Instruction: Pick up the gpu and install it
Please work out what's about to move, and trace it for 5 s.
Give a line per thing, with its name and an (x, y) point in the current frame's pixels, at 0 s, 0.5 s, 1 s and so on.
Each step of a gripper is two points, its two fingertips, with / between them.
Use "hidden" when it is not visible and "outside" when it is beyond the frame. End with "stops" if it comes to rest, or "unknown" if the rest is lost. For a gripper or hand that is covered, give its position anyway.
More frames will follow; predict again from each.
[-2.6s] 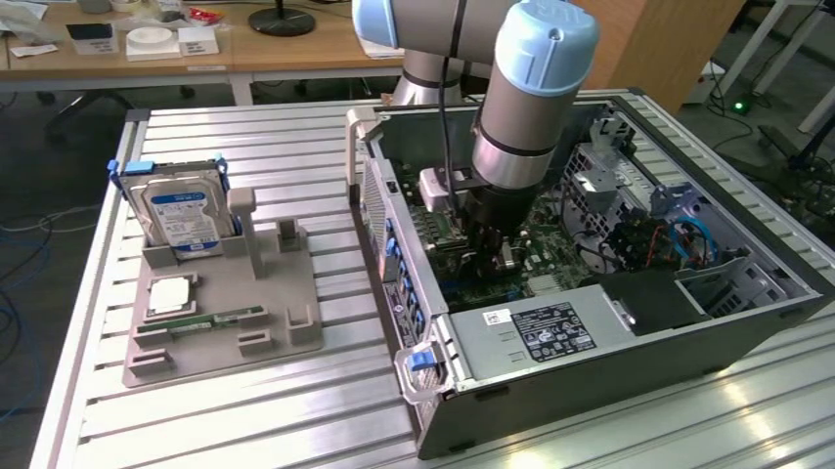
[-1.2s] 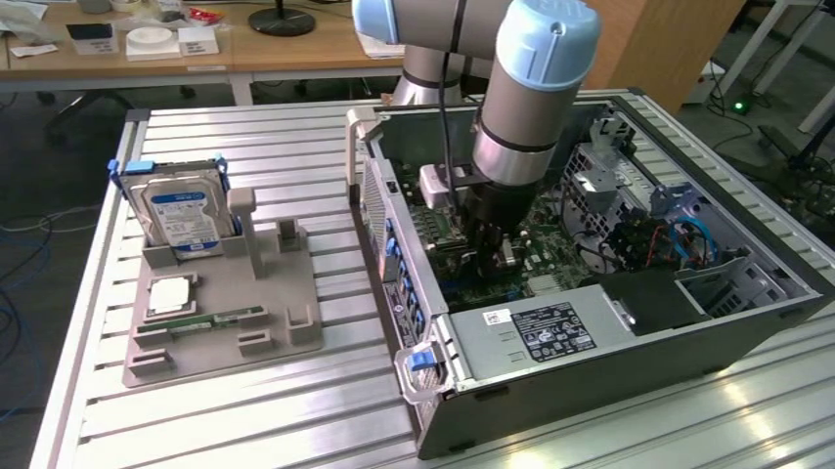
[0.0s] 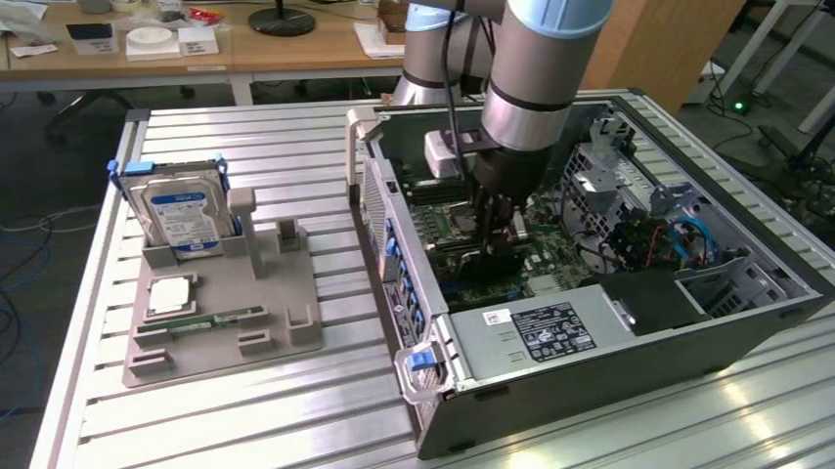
gripper: (479, 243)/(486, 258) (482, 237)/(489, 252) (483, 241)/(487, 248) (485, 244)/(485, 244) (485, 244)/(485, 245) (485, 244)/(485, 245) (485, 244)/(485, 245) (481, 245)/(481, 245) (469, 247)/(469, 247) stops

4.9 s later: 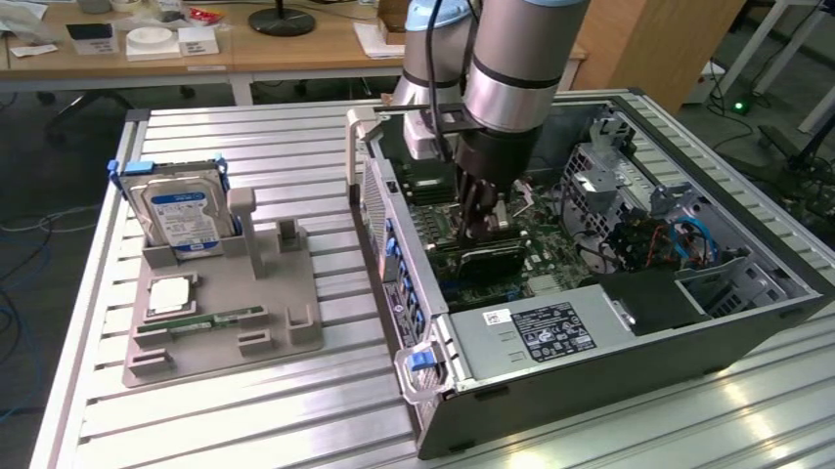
gripper: (466, 243)/(466, 243) (465, 237)/(465, 237) (457, 238)/(457, 238) (448, 239)/(448, 240) (439, 241)/(439, 241) (431, 242)/(431, 242) (426, 242)/(426, 243) (422, 244)/(422, 244) (421, 247)/(421, 248) (427, 251)/(427, 251) (438, 253)/(438, 254)

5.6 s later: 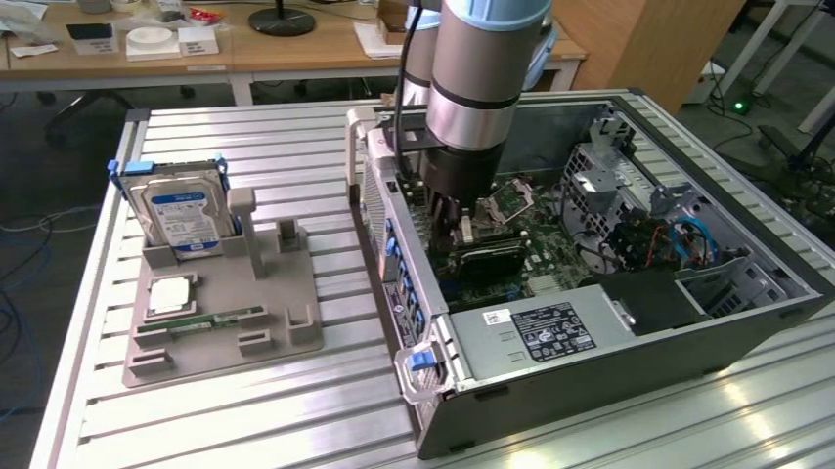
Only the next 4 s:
gripper: (438, 255)/(438, 255) (437, 257)/(437, 257) (437, 258)/(437, 258) (437, 256)/(438, 257) (439, 251)/(439, 252) (450, 250)/(450, 250) (466, 248)/(466, 248) (477, 247)/(478, 247) (478, 247)/(478, 247)

